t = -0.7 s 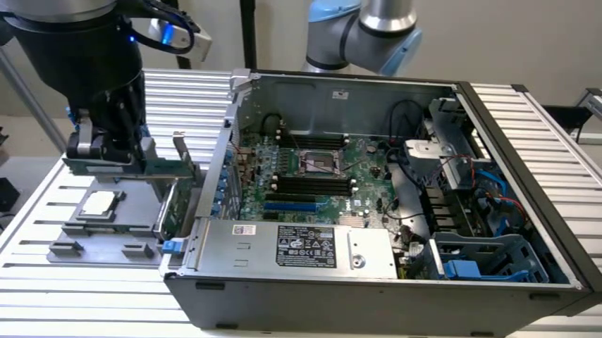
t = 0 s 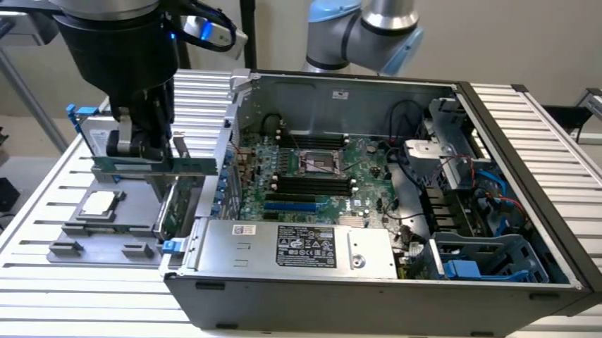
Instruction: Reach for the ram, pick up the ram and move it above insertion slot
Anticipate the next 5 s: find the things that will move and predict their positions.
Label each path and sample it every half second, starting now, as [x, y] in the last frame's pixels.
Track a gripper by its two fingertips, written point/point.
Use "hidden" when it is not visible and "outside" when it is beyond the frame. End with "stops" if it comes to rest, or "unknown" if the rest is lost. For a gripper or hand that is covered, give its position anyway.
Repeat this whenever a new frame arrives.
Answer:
green RAM stick: [155, 167] [175, 167] [195, 166] [217, 164] [237, 162] [257, 160] [272, 155] [284, 149] [292, 143] [299, 135] [307, 129]
gripper: [166, 165]/[166, 168] [186, 165]/[186, 168] [207, 165]/[206, 168] [227, 164]/[226, 167] [247, 163]/[246, 165] [266, 161]/[266, 163] [281, 157]/[281, 159] [292, 151]/[292, 153] [300, 144]/[300, 146] [306, 135]/[306, 137] [312, 128]/[313, 130]

